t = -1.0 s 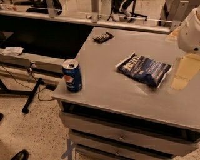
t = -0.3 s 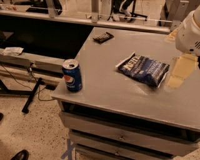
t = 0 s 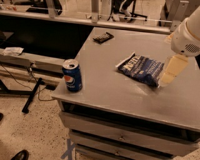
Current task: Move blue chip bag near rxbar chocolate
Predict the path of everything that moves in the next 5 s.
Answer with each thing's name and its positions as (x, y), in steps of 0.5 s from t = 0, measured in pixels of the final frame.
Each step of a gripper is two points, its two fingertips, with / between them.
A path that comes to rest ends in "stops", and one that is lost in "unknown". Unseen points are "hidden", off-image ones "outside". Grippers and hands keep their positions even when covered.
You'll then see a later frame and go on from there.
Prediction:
blue chip bag: (144, 69) (144, 69) (144, 69) (143, 69) (146, 64) (152, 58) (153, 56) (144, 46) (134, 34) (125, 30) (121, 29)
robot gripper with yellow fingers: (162, 85)/(165, 41) (156, 83)/(163, 45) (150, 85)/(158, 53) (148, 77)/(152, 63) (152, 68)/(154, 61) (158, 58)/(160, 53) (160, 54)/(162, 50) (150, 45)/(151, 41) (140, 34)/(142, 31) (130, 30)/(132, 27) (124, 30)/(126, 26)

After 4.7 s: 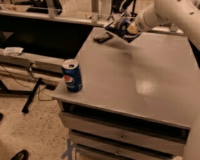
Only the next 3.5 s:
blue chip bag: (123, 29) (119, 29) (118, 31) (119, 32) (119, 34) stops
robot gripper with yellow fingers: (127, 30)/(130, 27) (122, 29)/(124, 26) (120, 30)/(122, 27) (119, 31)/(122, 28) (115, 33)/(123, 28) (111, 32)/(123, 25) (122, 27)/(132, 22) (134, 24)/(141, 20)

